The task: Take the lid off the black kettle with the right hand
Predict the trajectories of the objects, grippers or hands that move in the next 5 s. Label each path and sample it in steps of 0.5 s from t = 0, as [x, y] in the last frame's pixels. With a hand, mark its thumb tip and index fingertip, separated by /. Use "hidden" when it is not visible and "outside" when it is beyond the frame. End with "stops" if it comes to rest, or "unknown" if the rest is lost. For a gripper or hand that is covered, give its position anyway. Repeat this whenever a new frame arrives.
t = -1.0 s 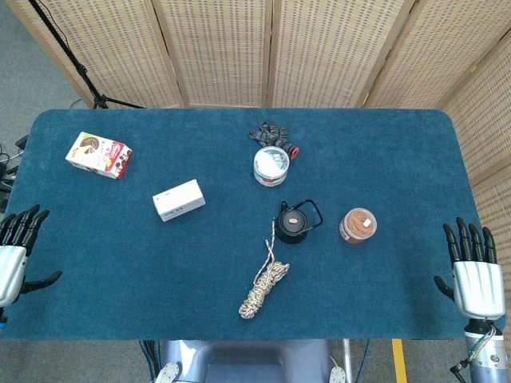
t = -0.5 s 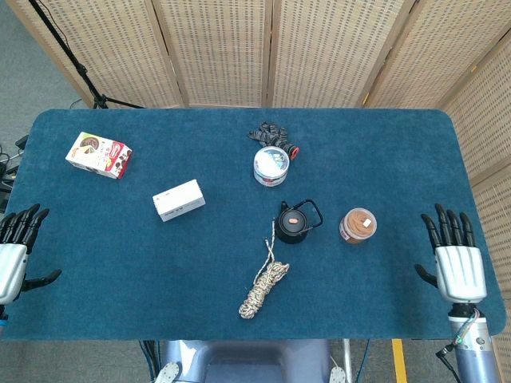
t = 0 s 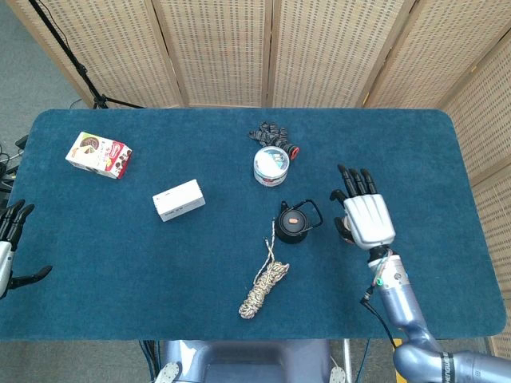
black kettle lid with copper knob: [293, 221] [293, 221] [293, 221] [293, 221] [293, 221] [293, 221] [291, 220] [299, 224] [319, 242] [330, 257] [330, 262]
left robot hand: [51, 267]/[34, 206] [54, 271]/[38, 208] [54, 272]/[39, 209] [54, 272]/[40, 210] [54, 272]/[39, 210] [54, 272]/[40, 210] [55, 272]/[41, 210] [56, 274]/[43, 212] [59, 277]/[49, 216] [63, 279]/[55, 219] [64, 280]/[57, 219]
right robot hand: [337, 219]/[332, 197] [301, 223]/[295, 203] [298, 223]/[293, 209] [295, 223]/[292, 212] [295, 223]/[291, 214] [295, 223]/[291, 215] [292, 223]/[289, 215] [299, 226]/[296, 217] [319, 244]/[315, 235] [330, 260]/[326, 251] [331, 263]/[326, 251]

